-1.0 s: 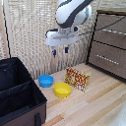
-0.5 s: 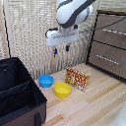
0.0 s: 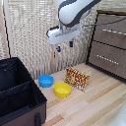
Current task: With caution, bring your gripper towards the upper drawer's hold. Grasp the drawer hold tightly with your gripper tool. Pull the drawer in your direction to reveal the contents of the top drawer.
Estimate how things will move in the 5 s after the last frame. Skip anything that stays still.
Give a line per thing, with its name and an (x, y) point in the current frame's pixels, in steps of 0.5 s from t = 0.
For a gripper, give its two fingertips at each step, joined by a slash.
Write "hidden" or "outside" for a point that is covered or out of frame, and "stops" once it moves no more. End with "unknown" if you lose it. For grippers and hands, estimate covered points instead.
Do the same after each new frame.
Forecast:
gripper: (71, 46)/(60, 50) (74, 44)/(65, 50) (78, 44)/(69, 52) (79, 41)/(72, 51) (79, 38)/(73, 49) (81, 34)/(78, 46) (91, 30)/(87, 42) (103, 28)/(98, 40) (115, 28)/(110, 40) (123, 31)/(118, 42) (122, 31)/(118, 40)

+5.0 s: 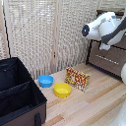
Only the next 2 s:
brown fabric drawer with metal handle: (114, 31) (112, 32) (111, 33) (109, 35) (108, 36)
gripper: (122, 31)/(118, 40) (122, 31)/(121, 33) (114, 34)/(113, 36) (105, 36)/(105, 38) (102, 38)/(101, 40)

